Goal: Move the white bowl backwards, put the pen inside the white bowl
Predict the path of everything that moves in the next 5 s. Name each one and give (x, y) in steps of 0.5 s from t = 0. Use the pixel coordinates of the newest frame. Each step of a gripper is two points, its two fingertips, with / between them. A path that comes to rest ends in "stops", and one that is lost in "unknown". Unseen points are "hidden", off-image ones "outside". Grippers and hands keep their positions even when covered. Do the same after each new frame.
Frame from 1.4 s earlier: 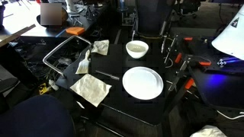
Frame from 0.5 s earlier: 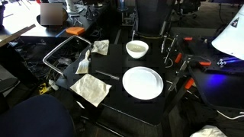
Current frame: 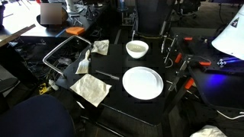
gripper: outside outside/(160, 0) outside/(147, 4) outside/(145, 6) (147, 14)/(131, 23) (138, 28)/(123, 36) (136, 37)/(123, 45) (135, 44)/(122, 51) (134, 46)/(121, 53) (134, 49)/(122, 56) (130, 53)/(126, 56)

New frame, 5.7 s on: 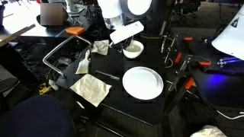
white bowl: (133, 49) (122, 48) (114, 46) (109, 49) (108, 52) (109, 55) (109, 56) stops
gripper: (124, 53)/(123, 54) (112, 52)/(111, 52) (104, 50)/(102, 51) (99, 54)/(97, 55) (99, 58)/(97, 59) (100, 61)/(98, 62) (102, 62)/(99, 64) (104, 57)/(92, 64) (101, 48)/(86, 56) (111, 44)/(95, 53) (120, 51)/(105, 61)

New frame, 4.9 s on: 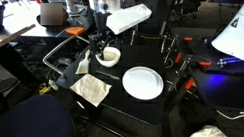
dark pen: (108, 75) (108, 75) (108, 75) (108, 75) (108, 75) (108, 75) (107, 75) (107, 75) (104, 75) (98, 70) (95, 61)
gripper: (118, 49)/(102, 58) (122, 52)/(107, 62) (122, 55)/(108, 67) (120, 64)/(107, 75) (119, 70)/(108, 82) (119, 71)/(108, 83) (118, 72)/(108, 82) (113, 76)/(109, 79) (110, 77)/(109, 78) (102, 71)/(100, 72) (99, 62)/(97, 63)

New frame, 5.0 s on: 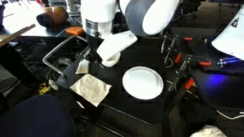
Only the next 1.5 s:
dark pen: (95, 61) (97, 53) (101, 53) (105, 53)
gripper: (99, 62)/(97, 63) (100, 53)/(98, 55) (104, 50)/(102, 51) (109, 51)/(104, 53)

